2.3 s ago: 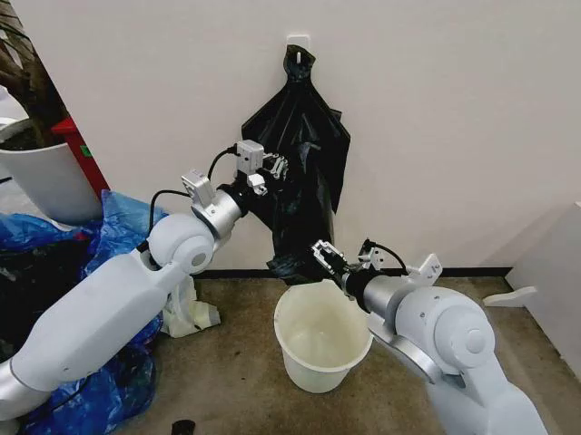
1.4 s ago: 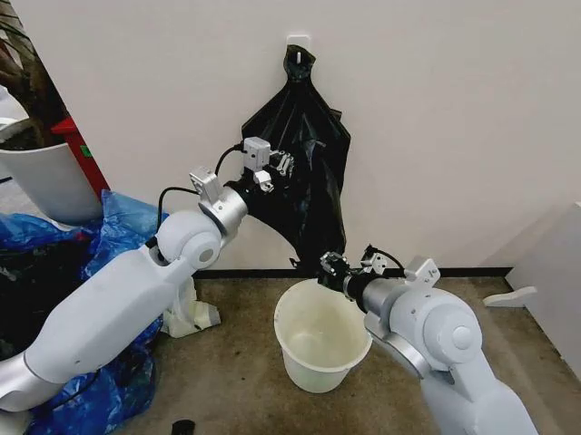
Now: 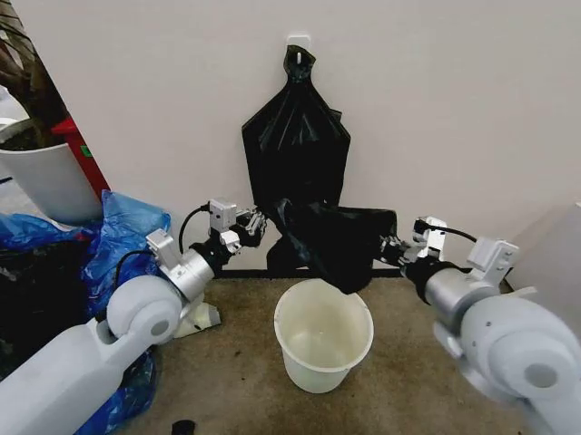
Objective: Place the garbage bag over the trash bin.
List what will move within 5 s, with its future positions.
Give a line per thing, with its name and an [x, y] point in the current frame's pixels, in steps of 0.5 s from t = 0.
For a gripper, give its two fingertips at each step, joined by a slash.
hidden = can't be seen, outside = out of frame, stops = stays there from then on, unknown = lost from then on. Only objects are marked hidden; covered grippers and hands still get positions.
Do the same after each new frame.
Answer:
black garbage bag: [329, 243] [338, 250] [347, 257] [354, 259] [359, 258] [365, 257] [342, 283] [327, 300] [330, 287] [346, 278] [354, 291]
robot's left gripper: [278, 203]/[278, 204] [288, 234]/[288, 234] [296, 228]/[296, 228] [301, 240]/[301, 240] [301, 245]/[301, 245] [314, 231]/[315, 231] [306, 248]/[306, 248] [289, 257]/[289, 257] [291, 248]/[291, 248] [303, 236]/[303, 236] [320, 261]/[320, 261]
robot's right gripper: [379, 236]/[379, 236] [386, 255]/[386, 255] [387, 242]/[387, 242] [367, 265]/[367, 265] [368, 270]/[368, 270] [412, 224]/[412, 224] [377, 260]/[377, 260] [347, 279]/[347, 278] [359, 276]/[359, 276] [400, 245]/[400, 245] [386, 267]/[386, 267]

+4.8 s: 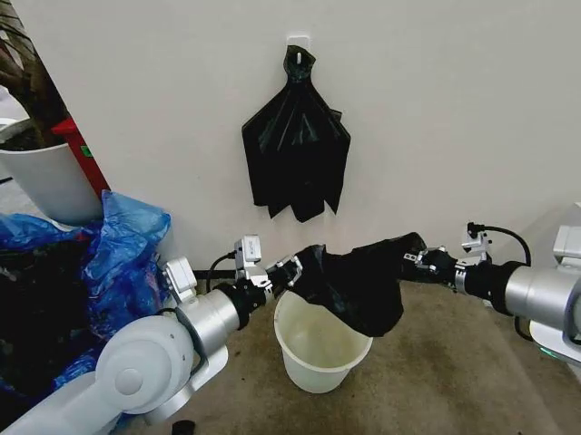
black garbage bag: [358, 281] [348, 305] [332, 317] [328, 317] [325, 319] [325, 321] [322, 327] [322, 325] [322, 326] [324, 326] [329, 312]
robot's left gripper: [314, 250]/[314, 250] [313, 269]/[313, 269] [296, 285]/[296, 285] [290, 281]/[290, 281] [280, 302]/[280, 302] [286, 298]/[286, 298] [286, 302]/[287, 302] [281, 326]/[281, 326] [285, 327]/[285, 327] [294, 316]/[294, 316] [288, 282]/[288, 282]
robot's right gripper: [395, 254]/[395, 254] [370, 277]/[370, 277] [334, 292]/[334, 292] [341, 282]/[341, 282] [332, 299]/[332, 299] [337, 298]/[337, 298] [330, 305]/[330, 305] [330, 310]/[330, 309] [318, 324]/[318, 324] [319, 322]/[318, 322] [317, 302]/[317, 302]

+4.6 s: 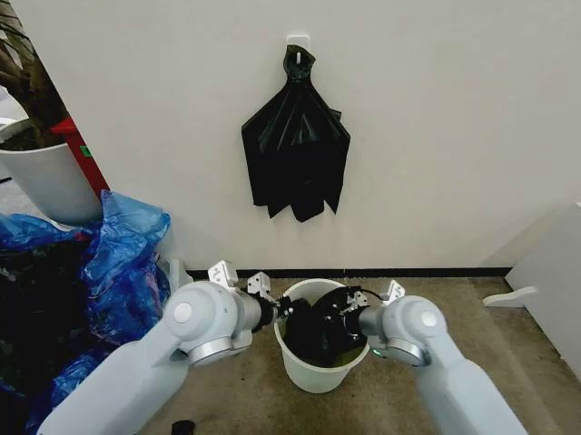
black garbage bag: [325, 326] [330, 309] [334, 292] [339, 275] [331, 260] [321, 254] [308, 260] [295, 266] [302, 267] [321, 265] [327, 267]
robot's left gripper: [295, 308]/[295, 308] [289, 271]/[289, 271] [290, 227]/[290, 227] [302, 224]/[302, 224] [298, 198]/[298, 198] [290, 199]/[290, 199] [285, 198]/[285, 198] [291, 220]/[292, 220] [304, 207]/[304, 207] [314, 219]/[314, 219] [323, 222]/[324, 222]
robot's right gripper: [320, 319]/[320, 319] [318, 297]/[318, 297] [351, 261]/[351, 261] [339, 241]/[339, 241] [344, 211]/[344, 211] [332, 202]/[332, 202] [304, 200]/[304, 199] [296, 209]/[296, 208] [317, 204]/[317, 204] [324, 227]/[324, 227] [334, 227]/[334, 227]

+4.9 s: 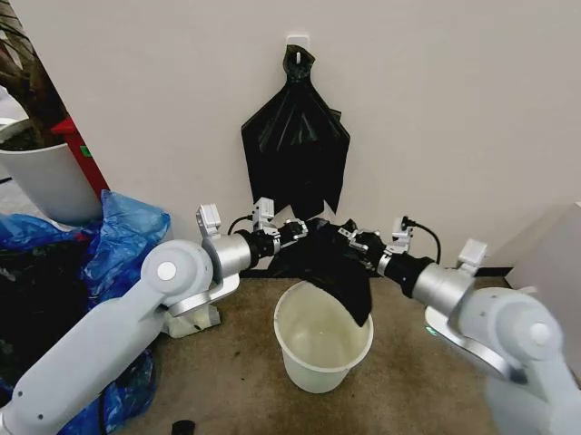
black garbage bag: [326, 264] [332, 281] [331, 299] [325, 317] [321, 332] [326, 347] [325, 353] [323, 348] [320, 353] [318, 358] [315, 356]
robot's left gripper: [321, 222]/[321, 222] [319, 244]/[319, 243] [314, 270]/[314, 270] [310, 290]/[310, 290] [289, 311]/[289, 311] [275, 325]/[275, 325] [274, 339]/[274, 339] [271, 315]/[271, 315] [261, 326]/[261, 325] [261, 335]/[262, 335] [259, 325]/[259, 325]
robot's right gripper: [332, 225]/[332, 225] [336, 248]/[336, 247] [331, 265]/[331, 265] [336, 291]/[336, 291] [347, 309]/[347, 309] [369, 348]/[368, 348] [365, 370]/[365, 370] [372, 354]/[372, 354] [374, 375]/[374, 375] [370, 375]/[369, 374] [370, 380]/[368, 379]

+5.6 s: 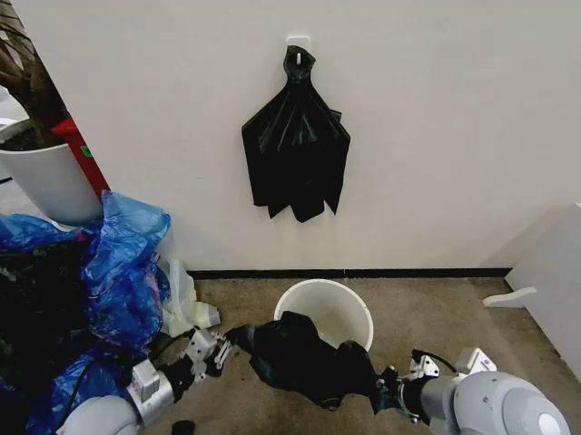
robot's left gripper: [245, 325]/[245, 325] [248, 335]/[248, 335] [240, 315]/[240, 316] [242, 313]/[242, 313] [266, 320]/[266, 320] [261, 316]/[262, 316] [248, 308]/[256, 316] [243, 302]/[263, 324] [242, 308]/[261, 337] [241, 330]/[257, 363] [219, 319]/[237, 348]
robot's right gripper: [375, 384]/[373, 382] [372, 376]/[369, 373] [379, 373]/[376, 369] [379, 357]/[376, 354] [384, 347]/[381, 344] [382, 344]/[376, 339] [393, 354]/[371, 335] [404, 363]/[373, 339] [405, 375]/[372, 352] [402, 388]/[368, 364] [398, 389]/[364, 366]

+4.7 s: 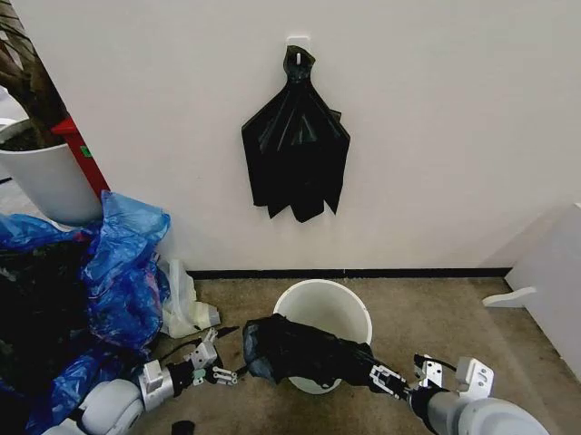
robot's left gripper: [236, 329]/[252, 361] [210, 321]/[229, 350] [213, 317]/[231, 347] [228, 310]/[246, 340] [229, 303]/[248, 332] [229, 299]/[248, 326] [225, 296]/[245, 321] [234, 304]/[251, 332] [238, 292]/[255, 319] [237, 287]/[256, 310] [243, 300]/[260, 325]
robot's right gripper: [404, 394]/[369, 370] [400, 389]/[365, 366] [416, 390]/[377, 369] [414, 396]/[374, 377] [386, 391]/[350, 370] [384, 373]/[350, 352] [387, 371]/[354, 348] [382, 369]/[350, 346] [383, 368]/[350, 345] [381, 366]/[349, 342] [383, 359]/[351, 336]

